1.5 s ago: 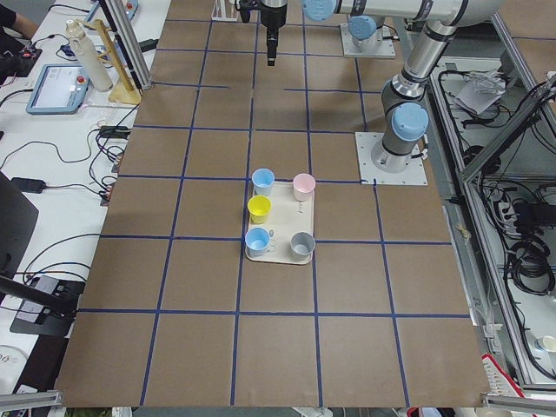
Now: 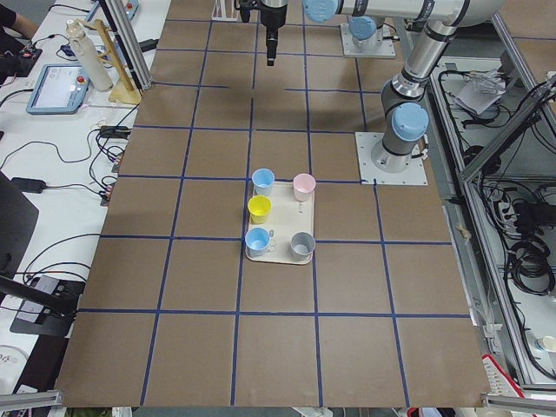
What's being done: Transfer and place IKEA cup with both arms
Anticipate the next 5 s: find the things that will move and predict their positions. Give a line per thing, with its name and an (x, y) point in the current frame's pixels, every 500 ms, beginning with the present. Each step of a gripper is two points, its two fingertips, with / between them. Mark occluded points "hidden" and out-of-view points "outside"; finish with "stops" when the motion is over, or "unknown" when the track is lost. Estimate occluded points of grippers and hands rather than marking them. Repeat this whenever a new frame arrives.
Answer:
robot's left gripper: (270, 66)/(270, 49) (271, 62)/(271, 43) (269, 65)/(266, 40) (276, 84)/(272, 55) (281, 81)/(277, 53) (283, 52)/(280, 24) (282, 38)/(278, 11) (280, 40)/(275, 14) (276, 35)/(272, 10) stops
robot's right gripper: outside outside outside (272, 1)/outside outside/(283, 6) outside/(281, 9) outside/(278, 11) outside/(277, 10) outside/(277, 11) outside/(281, 13) outside/(282, 13)

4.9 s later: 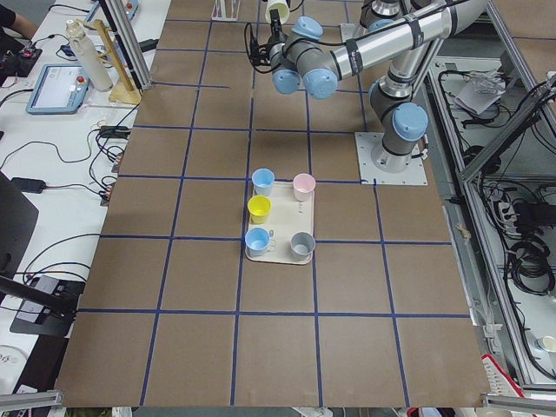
cream plastic cup: (277, 10) (277, 10) (278, 10) (278, 12) (279, 15) (279, 19) (284, 38) hidden hidden hidden hidden
robot's left gripper: (276, 35)/(273, 12) (278, 33)/(275, 10) (278, 25)/(277, 15) (277, 20)/(277, 17) (277, 18)/(277, 17) (276, 20)/(276, 19) (285, 47)/(285, 45) (294, 95)/(294, 94) (301, 146)/(301, 144) (304, 181)/(304, 180) (300, 208)/(301, 207)
robot's right gripper: outside/(282, 13) (272, 0)/(282, 14) (271, 1)/(282, 15) (271, 1)/(281, 15) outside/(281, 12) outside/(266, 1) outside outside outside outside (279, 0)/outside

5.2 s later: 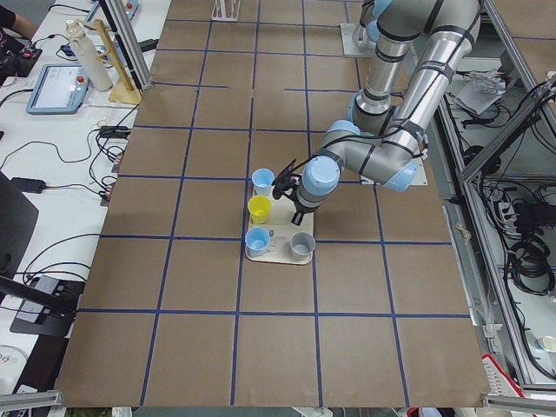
robot's left gripper: (300, 212)/(301, 212) (300, 218)/(300, 217) (299, 221)/(300, 220) (299, 222)/(300, 221) (299, 223)/(300, 222) (299, 223)/(300, 221) (296, 231)/(304, 213) (295, 227)/(303, 205) (289, 200)/(295, 176) (286, 143)/(288, 120) (288, 90)/(285, 72)

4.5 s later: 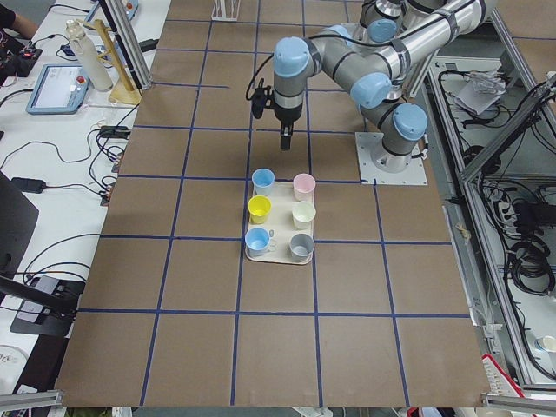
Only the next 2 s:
robot's left gripper: (286, 147)/(288, 124) (288, 94)/(285, 75) (281, 61)/(278, 43) (275, 66)/(274, 49) (280, 63)/(280, 46)

